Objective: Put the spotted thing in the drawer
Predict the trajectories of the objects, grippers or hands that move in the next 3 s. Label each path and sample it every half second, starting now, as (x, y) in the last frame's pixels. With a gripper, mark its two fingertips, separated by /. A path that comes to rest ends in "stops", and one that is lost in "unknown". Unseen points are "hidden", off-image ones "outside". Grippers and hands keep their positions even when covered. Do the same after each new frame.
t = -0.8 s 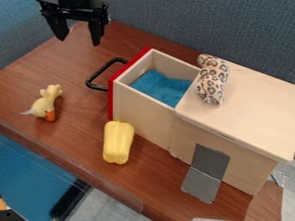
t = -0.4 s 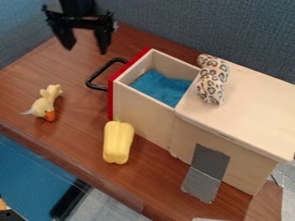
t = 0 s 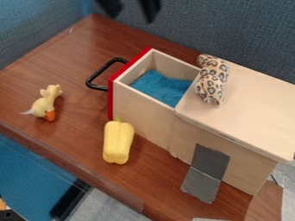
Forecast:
leopard print plush toy: (212, 78) (211, 78) (203, 74) (194, 70) (166, 64) (141, 65) (145, 84)
black robot gripper: (114, 18)/(150, 23) (168, 30)/(204, 35) (171, 51)/(201, 60) (174, 72)/(198, 84) (149, 72)/(172, 84) (123, 69)/(148, 81) (124, 72)/(154, 85)

